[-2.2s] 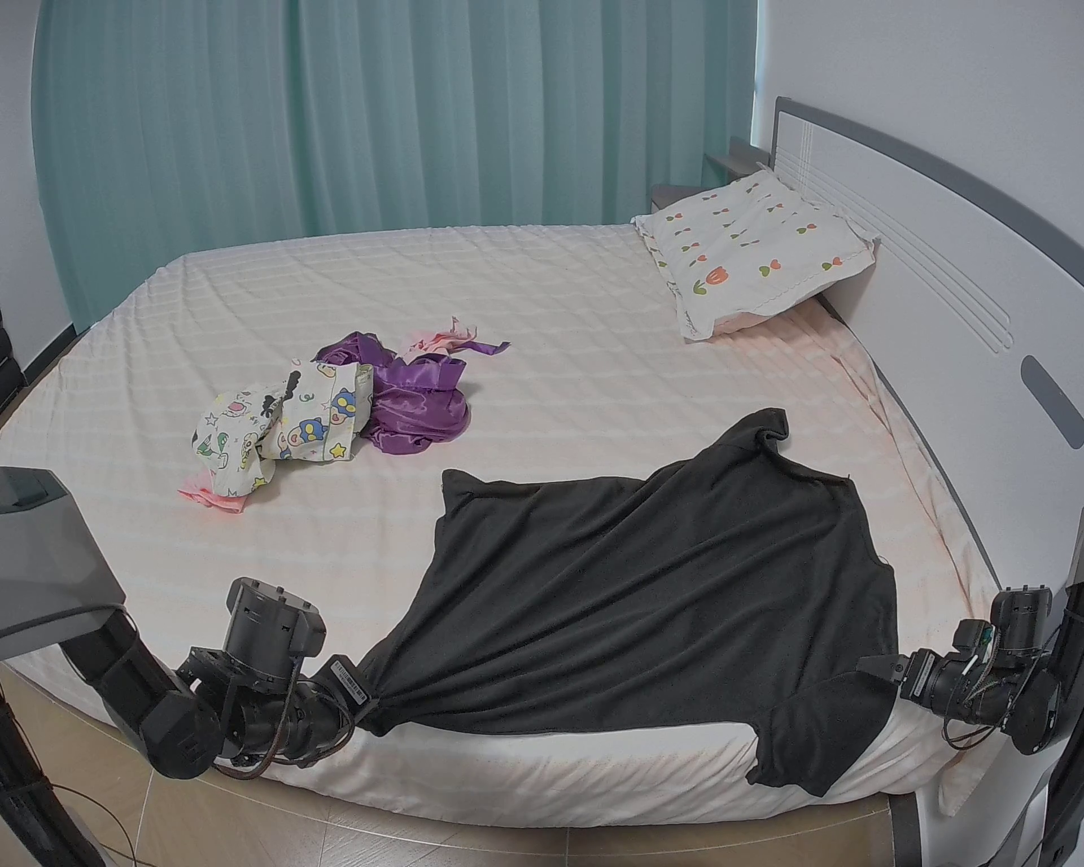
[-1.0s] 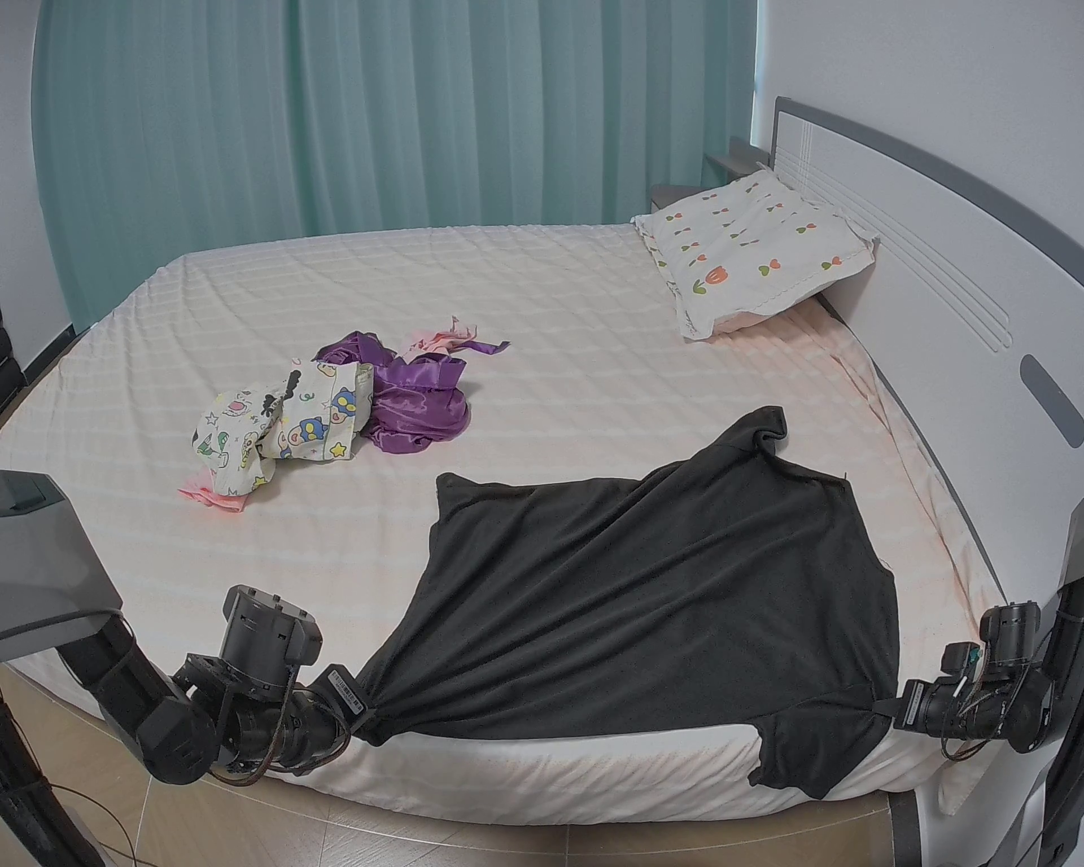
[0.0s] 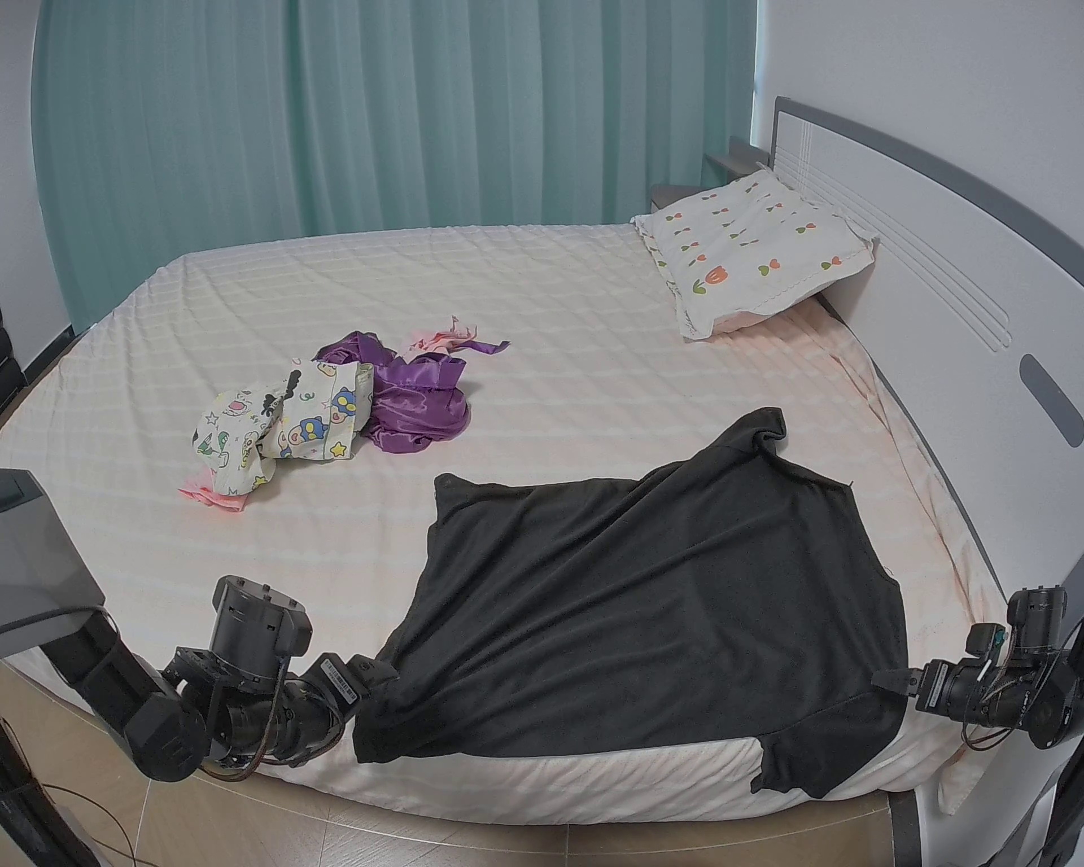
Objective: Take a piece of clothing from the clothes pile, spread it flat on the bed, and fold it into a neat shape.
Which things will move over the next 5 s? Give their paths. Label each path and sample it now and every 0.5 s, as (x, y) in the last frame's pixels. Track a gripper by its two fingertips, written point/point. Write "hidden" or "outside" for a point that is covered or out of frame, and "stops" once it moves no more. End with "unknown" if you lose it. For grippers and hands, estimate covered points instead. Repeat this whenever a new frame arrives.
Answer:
black T-shirt: (661, 616) (665, 635) (671, 680) (652, 695) (641, 700) (633, 705) (632, 706) (627, 702) (609, 693) (608, 688) (606, 682)
robot's left gripper: (338, 733)/(395, 676) (325, 705)/(378, 643) (328, 700)/(380, 637) (333, 701)/(386, 639) (338, 660)/(391, 596) (354, 597)/(413, 543) (372, 586)/(430, 539) (380, 556)/(384, 553) (345, 518)/(348, 515) (343, 482)/(345, 479) (321, 514)/(366, 464)
robot's right gripper: (876, 677)/(922, 690) (865, 639)/(906, 662) (861, 640)/(902, 662) (858, 641)/(899, 664) stops

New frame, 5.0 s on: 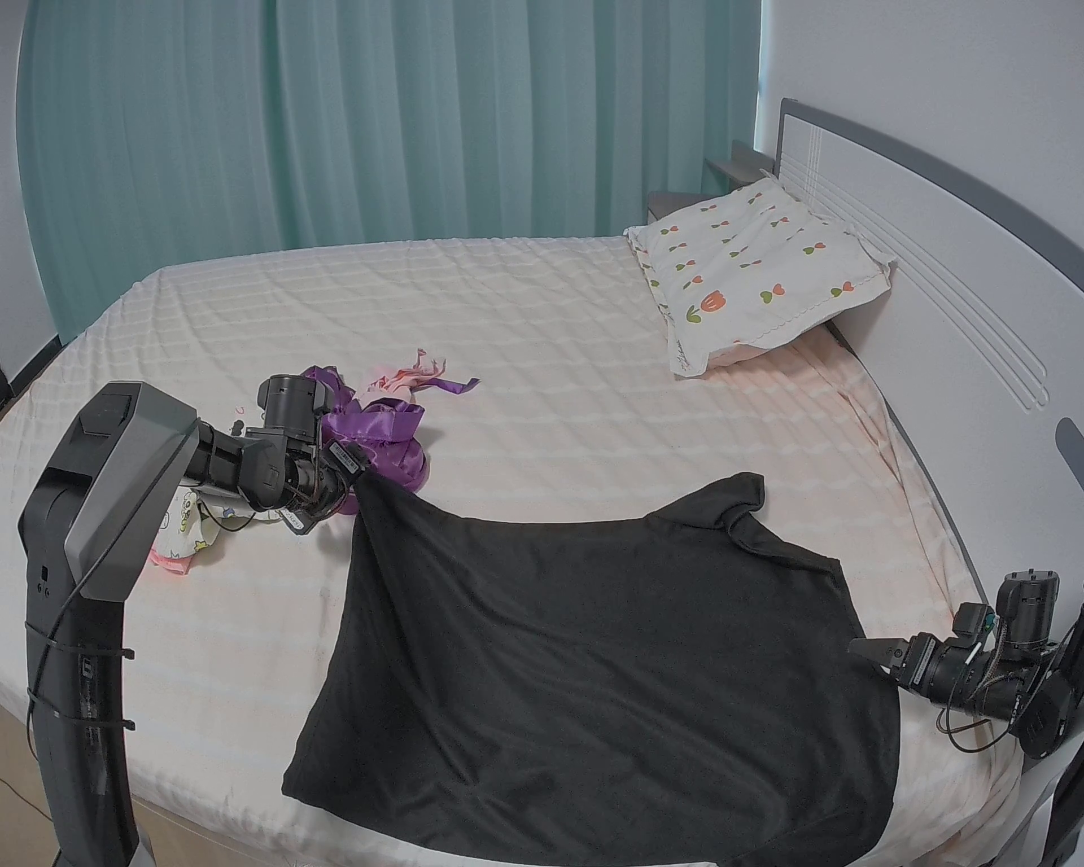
black T-shirt: (606, 682) (606, 684) (606, 684) (605, 680) (629, 661) (645, 645) (645, 643) (639, 647) (633, 649) (620, 650) (607, 651)
robot's left gripper: (321, 514)/(366, 464) (315, 533)/(365, 481) (292, 517)/(339, 460) (282, 585)/(328, 523) (288, 695)/(344, 642) (331, 728)/(399, 688) (353, 749)/(416, 722) (350, 781)/(355, 779) (308, 797)/(378, 775) (310, 710)/(368, 650) (318, 696)/(367, 625)
robot's right gripper: (853, 644)/(893, 669) (854, 642)/(893, 669) (855, 640)/(894, 667) (857, 632)/(894, 660) (856, 632)/(893, 660) (856, 631)/(893, 659) (856, 629)/(894, 658) (856, 629)/(893, 658) (856, 630)/(893, 658) (856, 585)/(890, 621) (779, 499)/(820, 546)

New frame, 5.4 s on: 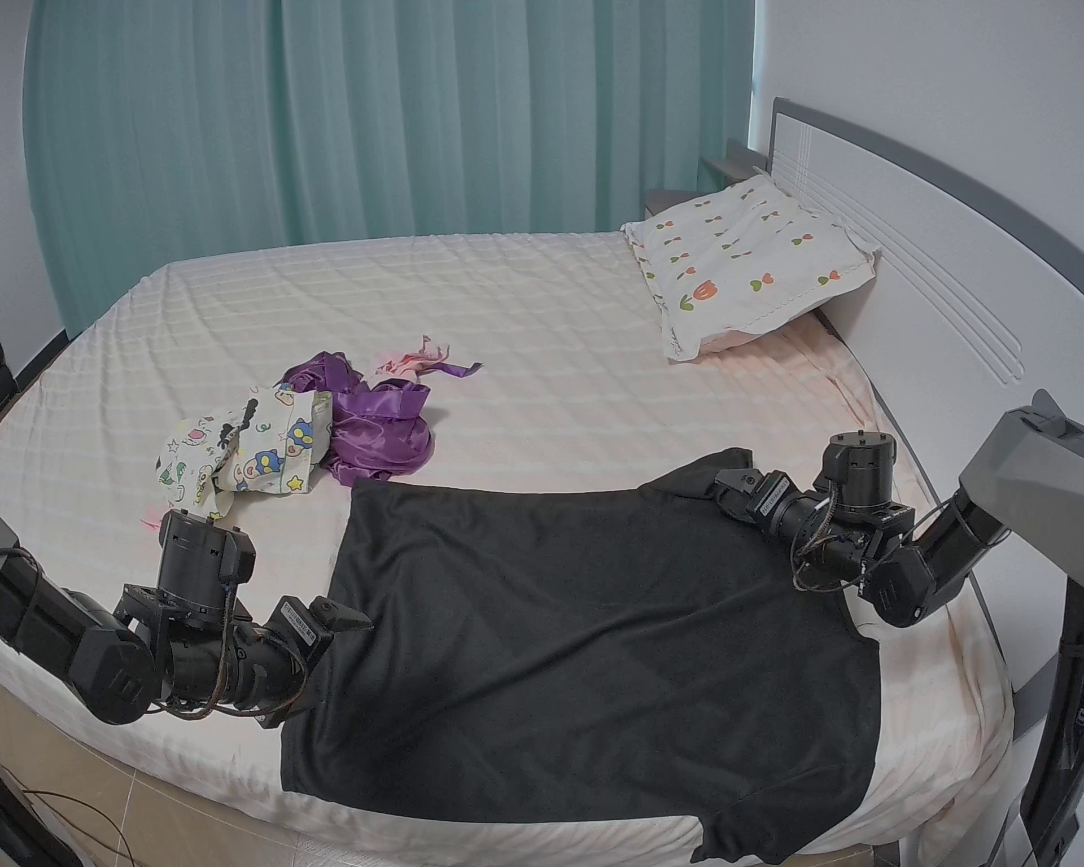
black T-shirt: (596, 652) (584, 660) (584, 677) (585, 688) (586, 694) (586, 694) (586, 694) (586, 694) (588, 688) stops
robot's left gripper: (320, 696)/(367, 624) (315, 680)/(356, 603) (314, 684)/(353, 605) (313, 684)/(353, 606) (314, 684)/(353, 606) (312, 688)/(352, 610) (293, 620)/(328, 538) (304, 582)/(340, 507) (305, 582)/(340, 514) (301, 575)/(336, 510) (315, 559)/(352, 497)
robot's right gripper: (724, 477)/(767, 527) (647, 467)/(694, 513) (641, 482)/(689, 526) (691, 469)/(737, 511) (738, 441)/(779, 483) (730, 434)/(774, 471) (712, 452)/(761, 480) (708, 466)/(737, 480) (742, 426)/(745, 428) (747, 433)/(750, 435) (748, 439)/(751, 441)

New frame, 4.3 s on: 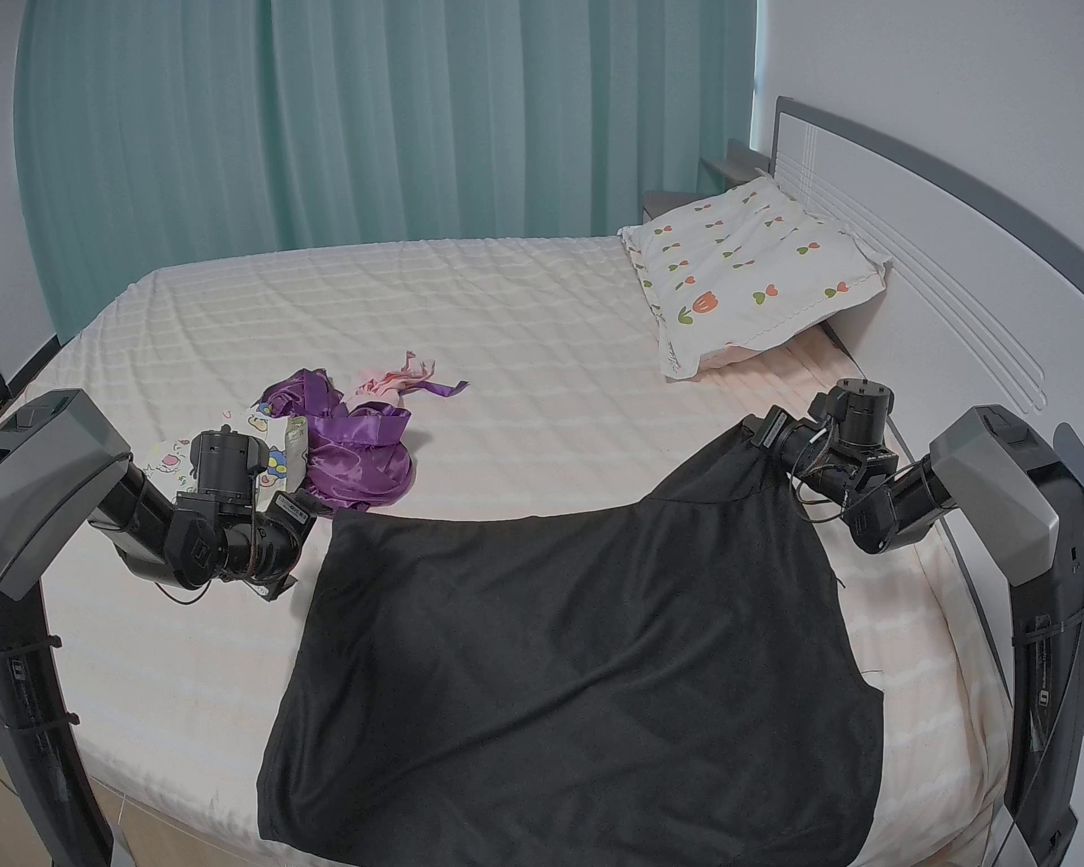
robot's left gripper: (297, 578)/(332, 512) (309, 566)/(344, 502) (327, 552)/(363, 499) (327, 507)/(329, 503) (297, 501)/(299, 498) (314, 534)/(316, 530) (321, 550)/(323, 546) (324, 555)/(326, 552) (316, 537)/(318, 534) (314, 536)/(319, 528) (296, 566)/(331, 502)
robot's right gripper: (748, 421)/(751, 423) (748, 439)/(751, 441) (748, 440)/(750, 442) (756, 416)/(758, 417) (752, 460)/(758, 464) (723, 453)/(768, 479) (702, 461)/(752, 483) (719, 470)/(722, 471) (751, 377)/(754, 379) (716, 392)/(751, 416) (737, 426)/(779, 458)

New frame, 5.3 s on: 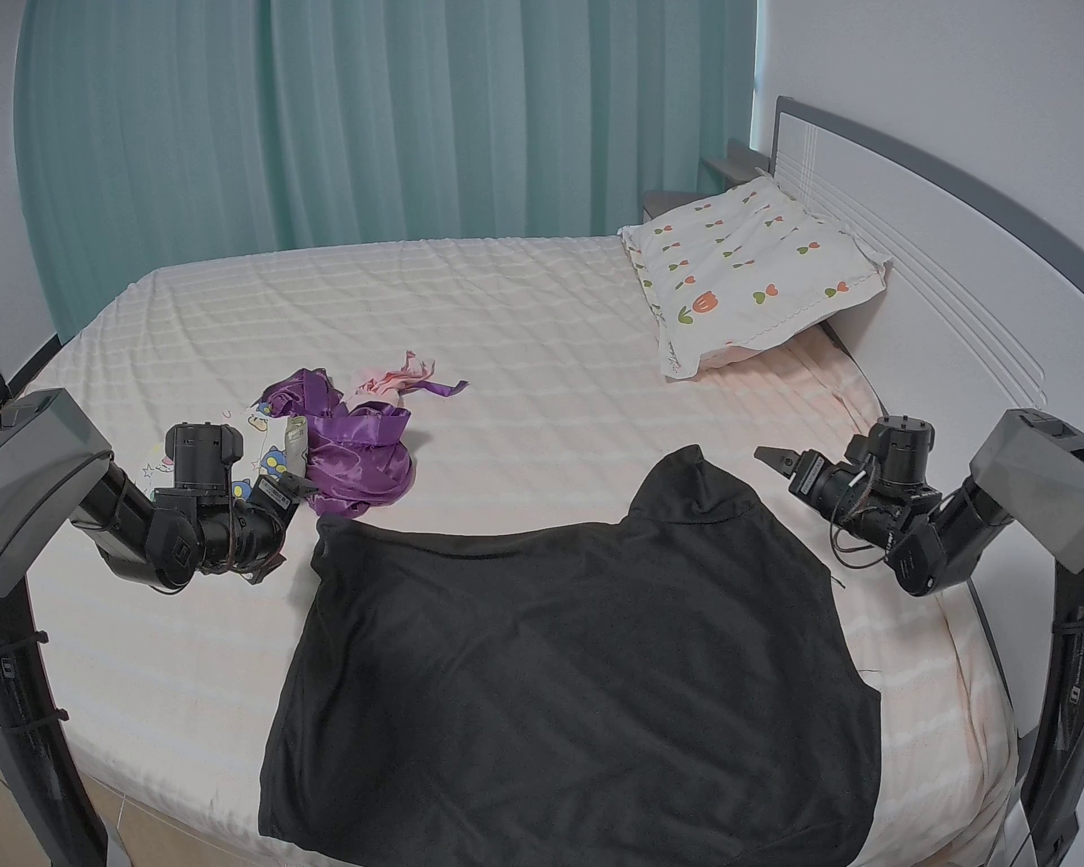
black T-shirt: (581, 689) (581, 689) (583, 662) (585, 617) (601, 597) (627, 601) (637, 597) (637, 584) stops
robot's left gripper: (283, 556)/(316, 491) (271, 563)/(304, 493) (264, 682)/(302, 611) (273, 718)/(316, 652) (278, 727)/(322, 662) (299, 751)/(349, 692) (321, 772)/(379, 718) (336, 724)/(391, 670) (351, 730)/(410, 682) (354, 713)/(357, 710) (344, 697)/(347, 694)
robot's right gripper: (761, 450)/(804, 484) (797, 516)/(841, 551) (812, 597)/(854, 634) (807, 637)/(849, 672) (805, 649)/(848, 682) (820, 655)/(866, 682) (836, 668)/(878, 693) (846, 662)/(886, 690) (849, 659)/(889, 688) (852, 658)/(892, 686) (860, 622)/(898, 650)

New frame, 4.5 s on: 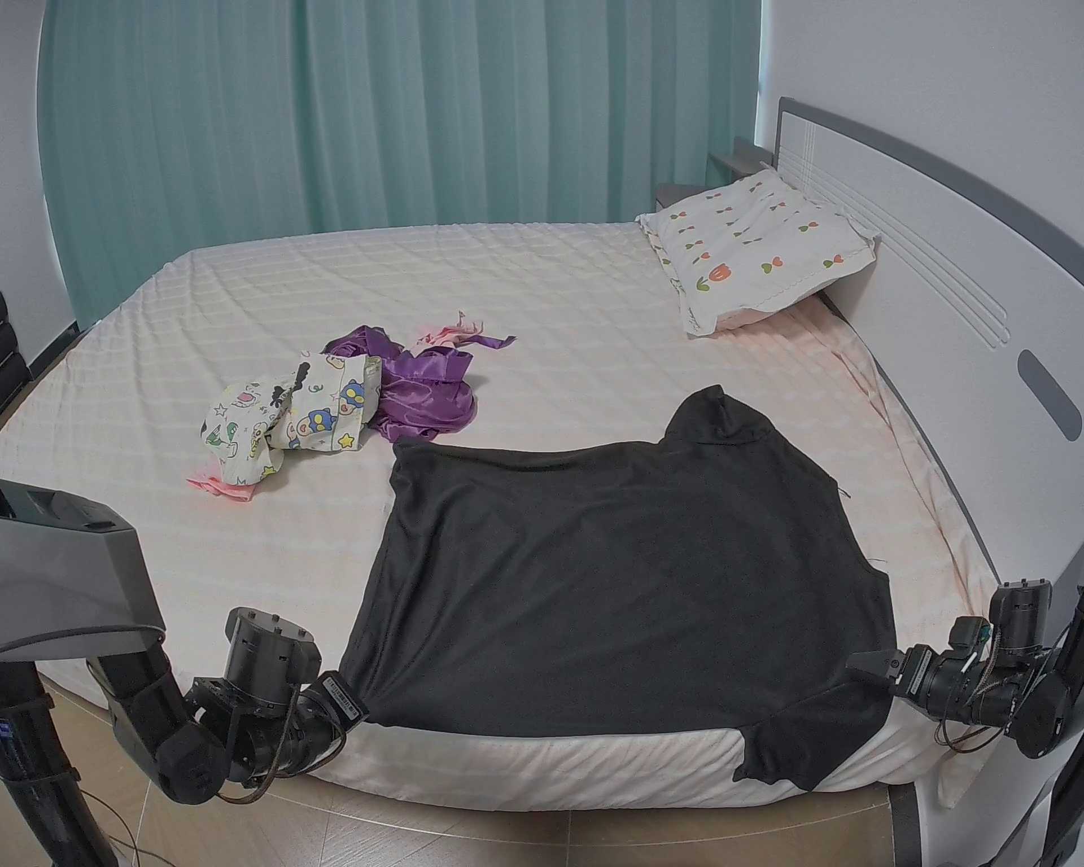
robot's left gripper: (354, 713)/(357, 710) (344, 697)/(347, 694) (334, 687)/(337, 684) (329, 669)/(331, 665) (334, 678)/(336, 674) stops
robot's right gripper: (852, 658)/(892, 686) (860, 622)/(898, 650) (873, 617)/(880, 623) (871, 554)/(873, 556) (850, 538)/(872, 556) (872, 588)/(904, 622) (834, 712)/(874, 725) (805, 711)/(846, 726) (796, 723)/(837, 739) (829, 743)/(832, 744) (857, 756)/(859, 757)

